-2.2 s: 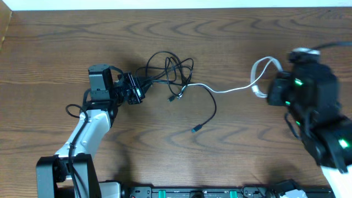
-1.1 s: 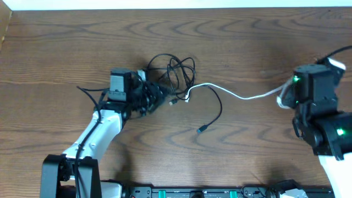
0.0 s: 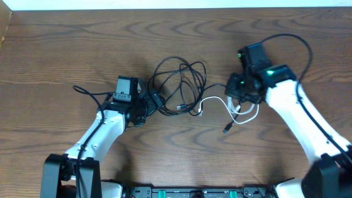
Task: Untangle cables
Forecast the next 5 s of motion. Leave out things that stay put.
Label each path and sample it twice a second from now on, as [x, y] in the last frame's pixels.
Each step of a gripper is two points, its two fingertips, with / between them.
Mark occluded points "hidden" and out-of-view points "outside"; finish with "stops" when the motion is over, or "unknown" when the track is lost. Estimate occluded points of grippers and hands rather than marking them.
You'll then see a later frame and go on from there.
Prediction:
black cable: [184, 90] [184, 90] [184, 90] [185, 91] [188, 93] [188, 96] [190, 99] [191, 100] [193, 99] [191, 96] [190, 94]
white cable: [235, 108] [223, 105] [221, 105] [221, 106] [221, 109] [220, 111] [221, 113] [222, 113] [223, 116] [216, 113] [212, 112]
robot's left gripper: [147, 114]/[164, 100] [147, 114]/[164, 100] [147, 114]/[164, 100] [147, 114]/[164, 100] [147, 114]/[164, 100] [148, 107]/[165, 93] [155, 119]/[172, 106] [170, 135]/[182, 120] [181, 123]/[181, 122] [170, 115]/[171, 114] [168, 115]/[169, 113]
robot's right gripper: [230, 92]/[231, 92] [207, 95]/[218, 99] [205, 87]/[223, 95] [201, 96]/[219, 101] [210, 103]/[210, 103] [208, 104]/[208, 104] [209, 106]/[209, 106] [210, 107]/[210, 107] [211, 111]/[211, 111] [215, 98]/[215, 98] [258, 92]/[258, 92]

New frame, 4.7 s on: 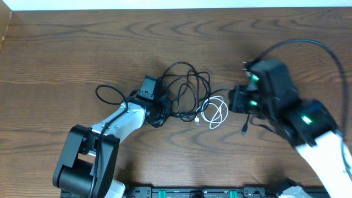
white cable: [213, 112] [212, 112] [212, 112] [212, 112] [212, 112] [212, 112] [212, 113] [212, 113] [220, 93] [228, 69] [298, 63]
robot's left gripper: [169, 114]/[169, 113] [166, 114]/[168, 111] [164, 114]/[168, 109] [163, 114]/[167, 110] [163, 114]/[167, 110] [162, 115]/[166, 111] [162, 115]/[166, 111] [162, 115]/[166, 111] [160, 115]/[167, 109] [155, 117]/[171, 101] [155, 117]/[171, 101]
robot's right gripper: [230, 94]/[230, 94] [257, 92]/[262, 93] [228, 100]/[251, 105] [218, 102]/[245, 109] [216, 104]/[243, 111] [197, 116]/[222, 120] [199, 119]/[218, 112] [204, 117]/[204, 117] [214, 93]/[214, 93] [227, 76]/[227, 76] [311, 55]/[311, 55]

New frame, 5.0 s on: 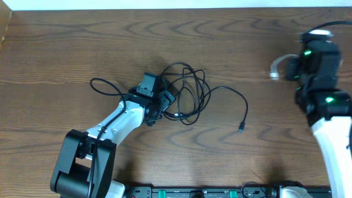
white cable: [298, 63] [339, 96] [338, 98] [338, 101] [338, 103] [342, 106] [346, 109] [348, 112] [348, 114] [348, 107] [348, 92]
robot's right gripper: [311, 55]/[311, 55] [351, 83]/[351, 83] [351, 95]/[351, 95] [349, 93]/[349, 93] [348, 92]/[348, 92] outside outside outside outside outside outside

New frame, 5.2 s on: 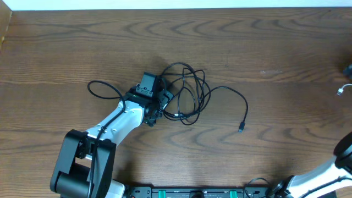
white cable: [348, 89] [348, 88] [346, 104] [345, 105] [340, 112] [337, 115] [337, 115] [338, 114] [342, 107] stops
robot's right gripper: outside outside [337, 82]/outside [343, 78]/outside [335, 92]/[342, 110] [332, 92]/[341, 114] [326, 111]/[333, 133] [335, 104]/[339, 117] [351, 81]/outside [306, 72]/[318, 96] [242, 77]/[262, 88]

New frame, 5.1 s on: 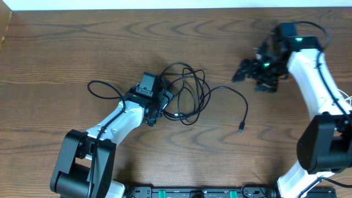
black cable: [189, 95] [189, 95] [189, 95] [191, 94] [199, 88] [203, 88] stops
robot's left gripper: [155, 118]/[169, 99] [155, 118]/[169, 99] [155, 118]/[169, 99] [155, 118]/[169, 99] [155, 118]/[169, 99] [155, 118]/[169, 99] [155, 118]/[169, 99] [155, 118]/[169, 99] [156, 126]/[175, 112] [154, 108]/[174, 91] [183, 118]/[204, 102]
robot's right gripper: [233, 79]/[253, 88] [199, 77]/[219, 77] [201, 78]/[217, 79] [206, 87]/[206, 87] [223, 55]/[223, 55] [217, 62]/[237, 63] [233, 58]/[263, 59] [253, 75]/[288, 74] [254, 81]/[289, 81] [254, 81]/[289, 81] [246, 87]/[282, 83]

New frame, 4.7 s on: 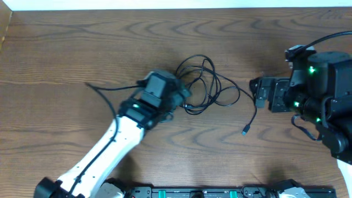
black cable: [204, 89] [204, 89] [204, 89] [203, 89] [202, 90] [198, 90] [192, 91] [190, 91] stops
robot's left gripper: [169, 106]/[188, 89] [180, 121]/[199, 105] [175, 112]/[187, 99] [177, 108]/[185, 101] [176, 109]/[176, 109] [174, 95]/[175, 94] [169, 89]/[170, 88] [175, 87]/[176, 87] [179, 90]/[180, 90] [180, 91]/[180, 90] [175, 100]/[175, 99]
robot's right gripper: [251, 83]/[286, 82] [251, 86]/[289, 83] [255, 84]/[293, 82] [253, 83]/[292, 81] [252, 81]/[289, 80] [236, 85]/[269, 87] [218, 98]/[243, 100] [202, 101]/[219, 111] [197, 99]/[203, 105] [201, 102]/[201, 102] [202, 98]/[202, 98]

